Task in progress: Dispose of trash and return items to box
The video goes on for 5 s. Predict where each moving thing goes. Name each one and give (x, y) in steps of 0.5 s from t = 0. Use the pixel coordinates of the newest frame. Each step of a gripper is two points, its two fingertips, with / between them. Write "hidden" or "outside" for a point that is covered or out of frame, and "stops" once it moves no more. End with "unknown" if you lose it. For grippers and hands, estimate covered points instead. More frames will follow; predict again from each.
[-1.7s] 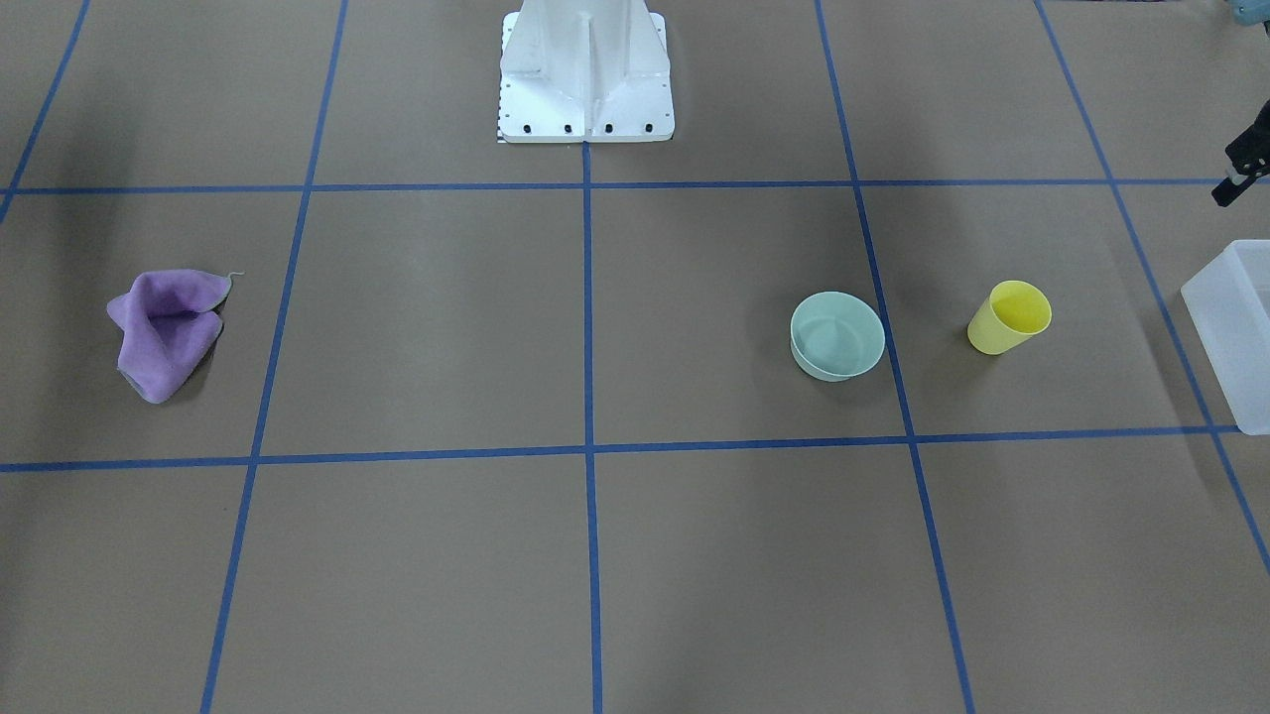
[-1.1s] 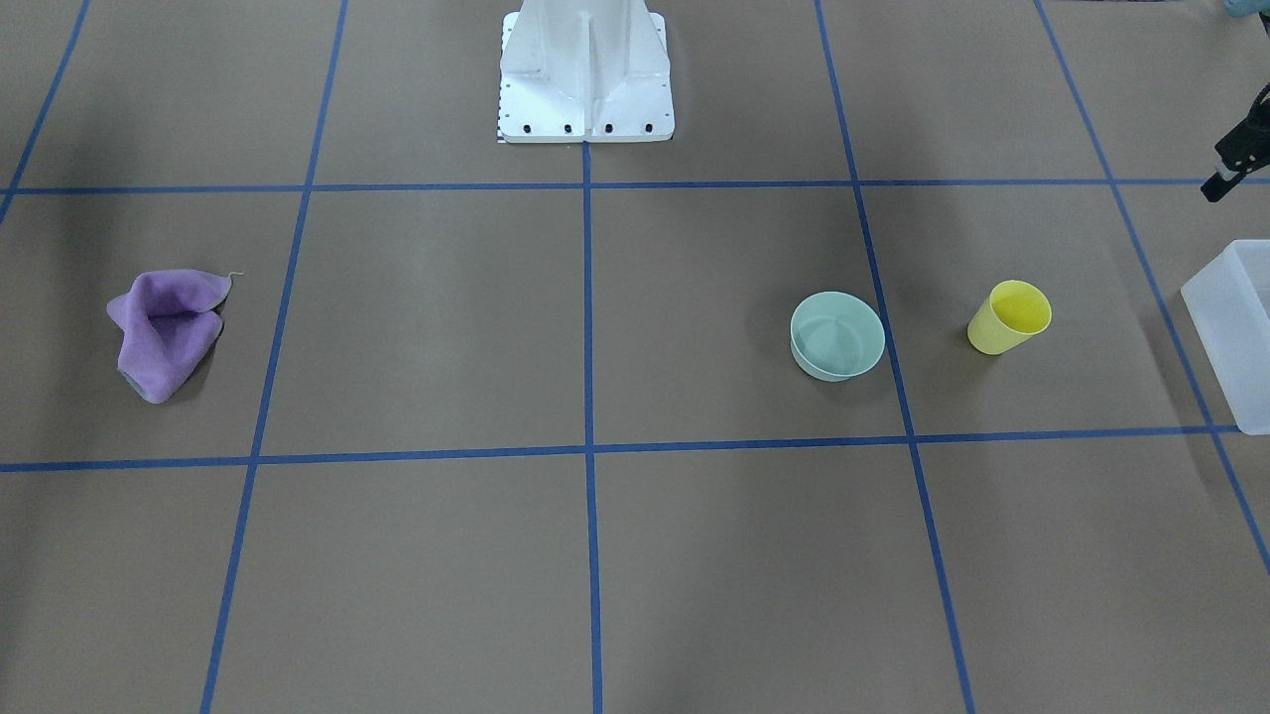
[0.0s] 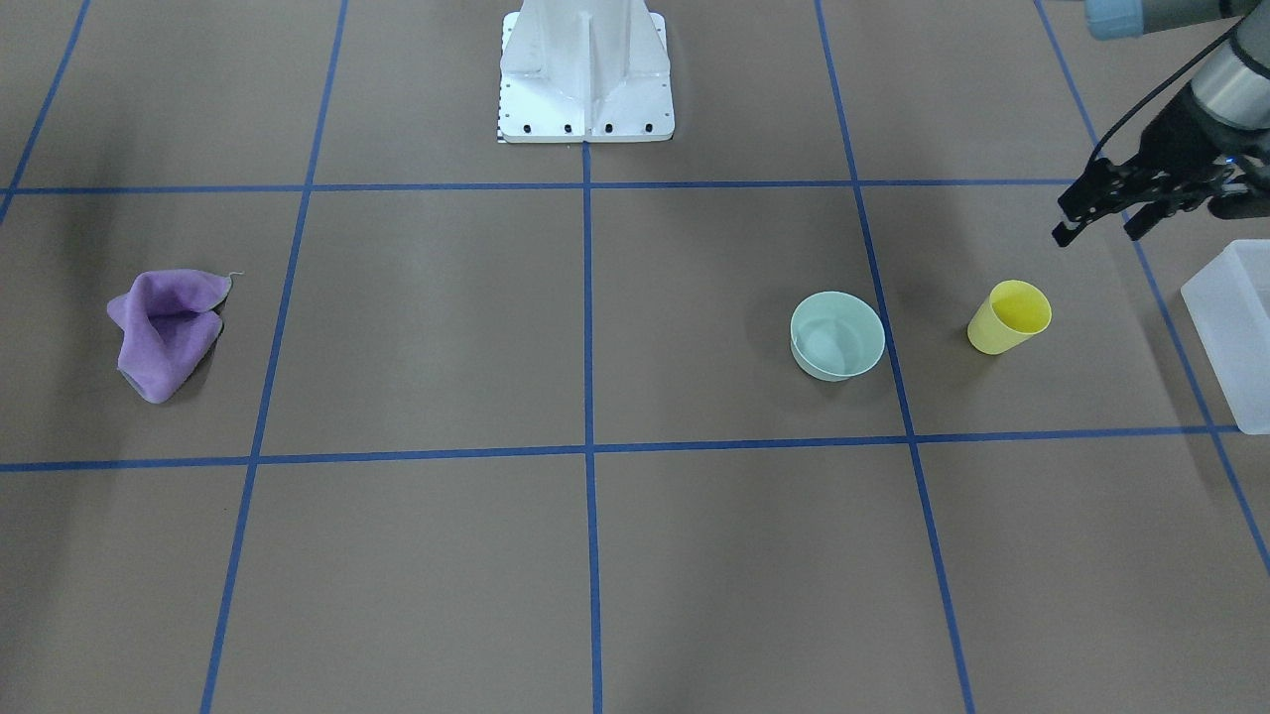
mint green bowl: (837, 335) (837, 335) (837, 335) (837, 335) (880, 326) (933, 317) (1237, 293) hidden hidden hidden hidden
robot's left gripper: (1032, 269)/(965, 278) (919, 314)/(857, 329) (905, 328)/(851, 343) (878, 339)/(862, 344) (875, 319)/(873, 320) (1091, 299)/(1089, 299) outside outside outside outside outside

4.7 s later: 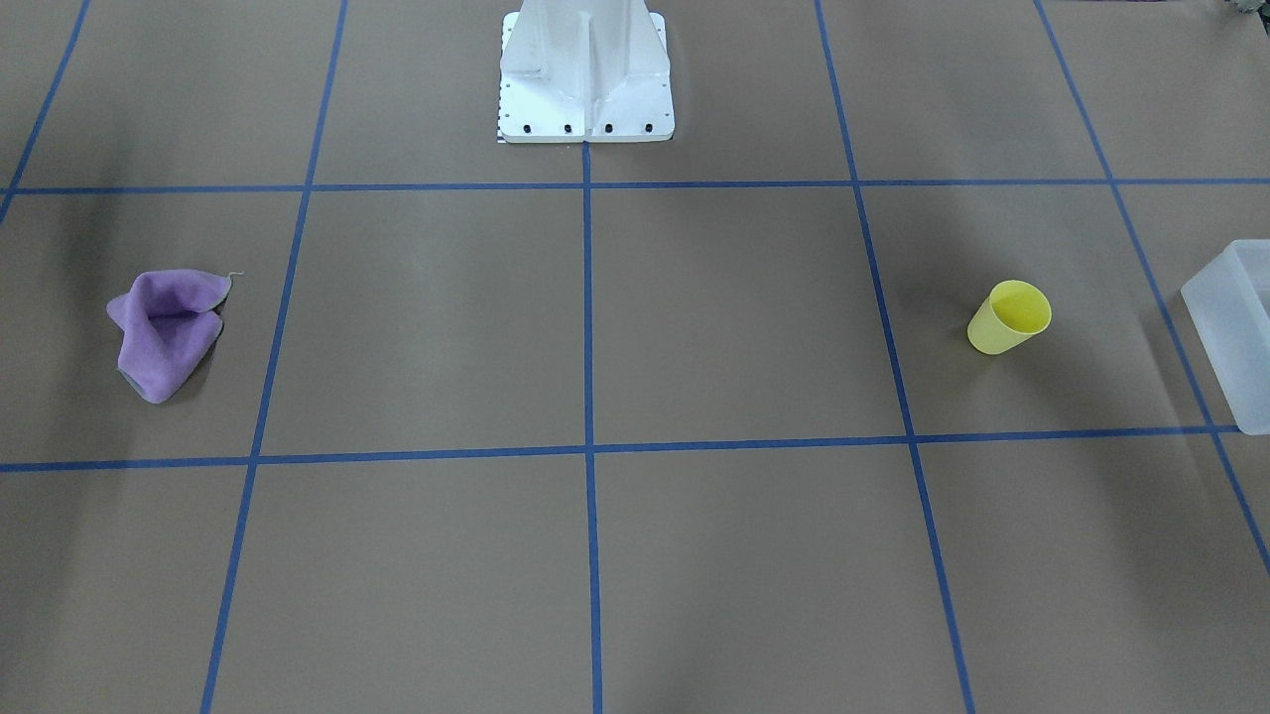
yellow cup: (1008, 317) (1008, 317) (1008, 317) (1008, 317) (1008, 317) (1008, 317) (1005, 315) (1000, 311) (1041, 295) (1083, 280) hidden
robot's left gripper: outside outside (1245, 313)/(1186, 318) (1175, 318)/(1115, 326) (1114, 320)/(1056, 329) (1088, 311)/(1029, 317) (1070, 305)/(1018, 310) (1043, 311)/(1015, 313) (1036, 295)/(1035, 295) (1173, 275)/(1172, 275) outside
robot's right gripper: outside outside (80, 304)/outside (161, 316)/(85, 327) (161, 318)/(125, 324) (136, 309)/(136, 309) (115, 310)/(115, 310) (103, 313)/(97, 314) (135, 313)/(77, 322) (176, 317)/(99, 327) (169, 322)/(121, 329)

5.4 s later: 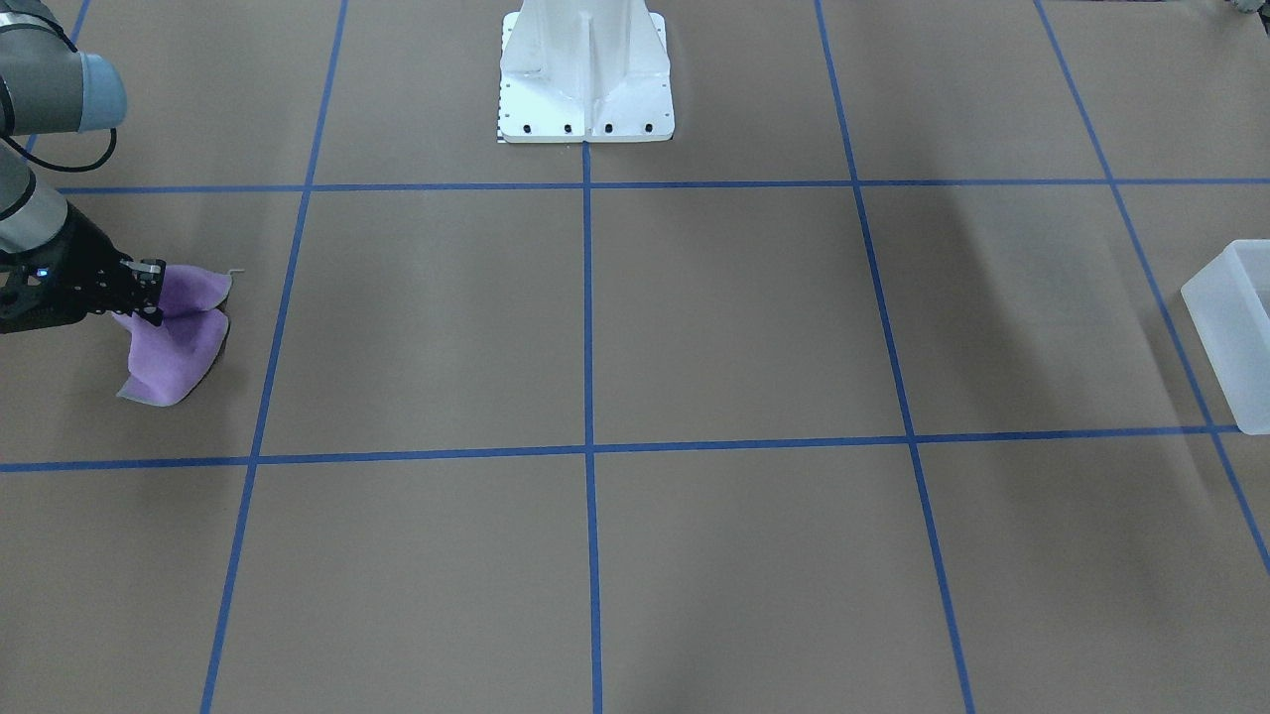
purple cloth: (175, 331) (79, 314) (16, 303) hidden hidden hidden hidden hidden hidden hidden hidden
robot's right gripper: (146, 313)/(142, 314) (42, 301)/(40, 301) outside outside outside outside outside outside outside outside outside

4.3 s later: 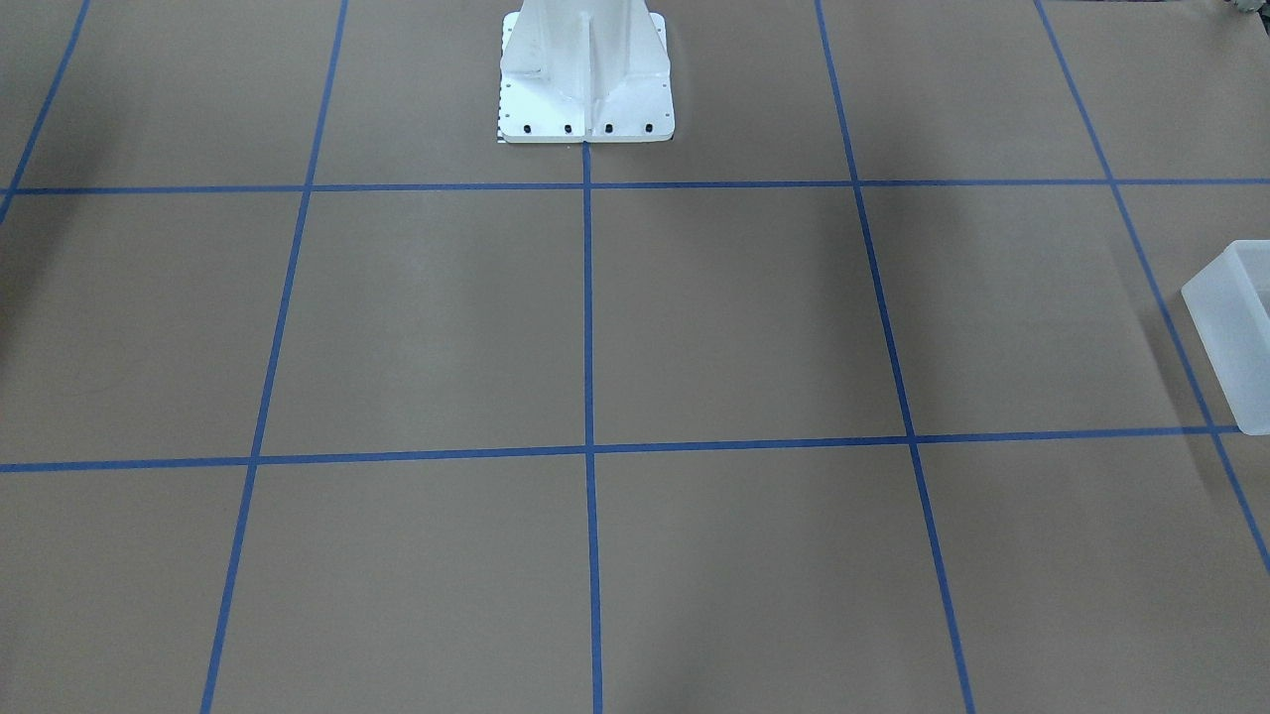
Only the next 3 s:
robot's left gripper: outside outside outside outside stops

